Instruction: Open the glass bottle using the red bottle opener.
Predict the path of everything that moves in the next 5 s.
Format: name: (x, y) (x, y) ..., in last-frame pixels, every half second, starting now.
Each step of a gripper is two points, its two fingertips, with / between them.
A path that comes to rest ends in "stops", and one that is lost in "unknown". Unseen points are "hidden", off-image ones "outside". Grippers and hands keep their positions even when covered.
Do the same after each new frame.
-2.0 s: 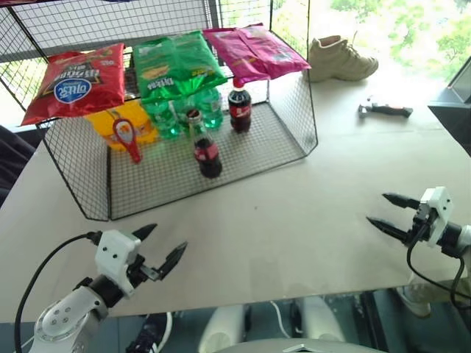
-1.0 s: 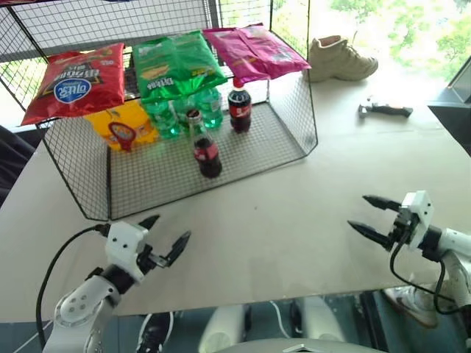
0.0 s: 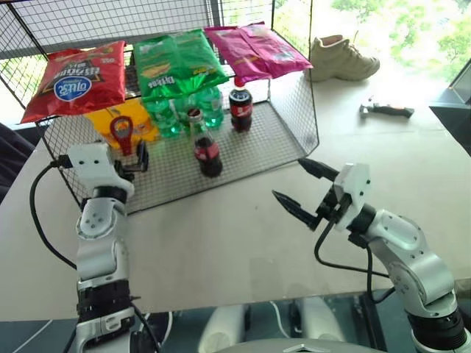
red bottle opener: (122, 134) (121, 134) (127, 137) (134, 141) (172, 154) (241, 174) (247, 172) (255, 175) (283, 163) (318, 138) (315, 137)
left gripper: (107, 143)/(142, 140) (124, 130)/(132, 128) (128, 130)/(135, 128) (134, 133)/(139, 131) (175, 145)/(179, 144) (247, 165)/(251, 166) (255, 165)/(258, 167) (253, 168)/(257, 171) (227, 164)/(242, 172) (187, 144)/(222, 160) (186, 128)/(220, 137)
right gripper: (297, 160)/(272, 190) (294, 162)/(269, 194) (292, 164)/(268, 196) (290, 167)/(266, 197) (278, 176)/(257, 203) (253, 196)/(236, 218) (246, 195)/(241, 201) (253, 197)/(249, 202) (281, 181)/(277, 184) (317, 151)/(311, 153) (314, 150)/(308, 153)

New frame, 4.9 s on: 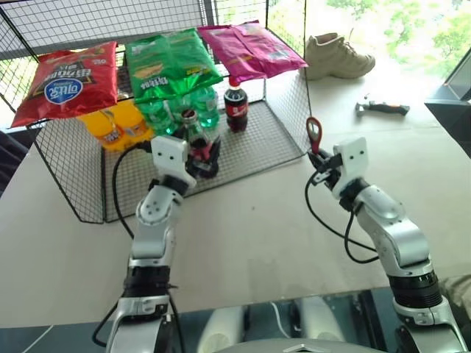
red bottle opener: (314, 136) (316, 139) (325, 130) (334, 124) (335, 126) (335, 127) (334, 127) (332, 129) (328, 130) (325, 132) (314, 134)
glass cola bottle: (200, 148) (205, 145) (215, 150) (244, 168) (245, 169) (245, 172) (245, 177) stops
red metal bottle cap: (188, 114) (196, 110) (209, 117) (244, 138) (245, 141) (243, 144) (241, 147) (244, 148) (244, 148) (244, 148) (248, 149)
left gripper: (184, 127)/(219, 136) (194, 132)/(224, 139) (205, 140)/(236, 146) (236, 154)/(266, 170) (237, 155)/(268, 170) (237, 157)/(269, 172) (238, 160)/(271, 175) (238, 154)/(275, 174) (237, 148)/(276, 169) (237, 148)/(274, 165) (241, 150)/(271, 160)
right gripper: (313, 149)/(308, 152) (316, 152)/(310, 154) (324, 143)/(318, 146) (333, 138)/(326, 140) (333, 140)/(327, 142) (333, 140)/(326, 143) (332, 141)/(326, 143) (330, 142)/(324, 145) (327, 143)/(320, 145) (324, 145)/(318, 147) (316, 143)/(311, 147)

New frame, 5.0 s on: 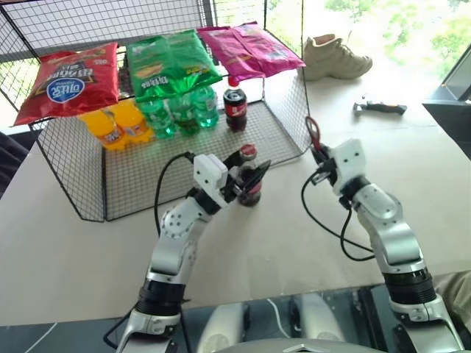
red bottle opener: (314, 134) (259, 151) (256, 153) (252, 154) (255, 148) (257, 142) (258, 133) (260, 129) (263, 125) (266, 127) (270, 138)
left gripper: (241, 150)/(271, 160) (241, 150)/(271, 160) (239, 152)/(269, 161) (236, 153)/(267, 163) (239, 152)/(270, 161) (240, 151)/(271, 160) (239, 151)/(270, 160) (239, 153)/(271, 166) (238, 156)/(272, 174) stops
right gripper: (316, 143)/(311, 147) (269, 143)/(267, 151) (266, 143)/(266, 151) (263, 146)/(262, 154) (265, 132)/(266, 140) (267, 122)/(268, 129) (268, 112)/(269, 120) (271, 109)/(271, 116) (274, 106)/(274, 114) (276, 110)/(276, 118) (280, 123)/(280, 130)

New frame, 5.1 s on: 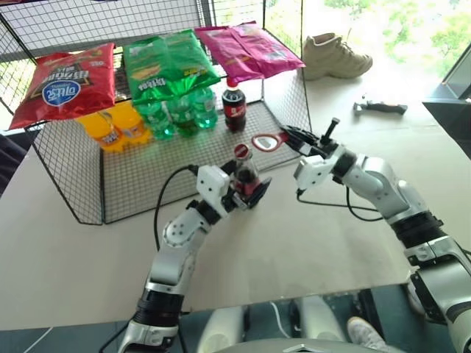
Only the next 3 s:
red bottle opener: (271, 140) (265, 141) (281, 139) (296, 138) (309, 137) (306, 180) (305, 188)
red metal bottle cap: (241, 151) hidden hidden hidden (216, 240) (221, 240) (223, 239)
left gripper: (237, 159)/(271, 178) (237, 160)/(271, 179) (225, 167)/(258, 186) (213, 175)/(245, 193) (204, 182)/(233, 201) (178, 196)/(208, 210) (163, 211)/(193, 224)
right gripper: (281, 126)/(280, 133) (275, 125)/(275, 132) (290, 127)/(289, 135) (306, 130)/(303, 137) (317, 135)/(313, 142) (306, 191)/(301, 196) (341, 202)/(325, 225)

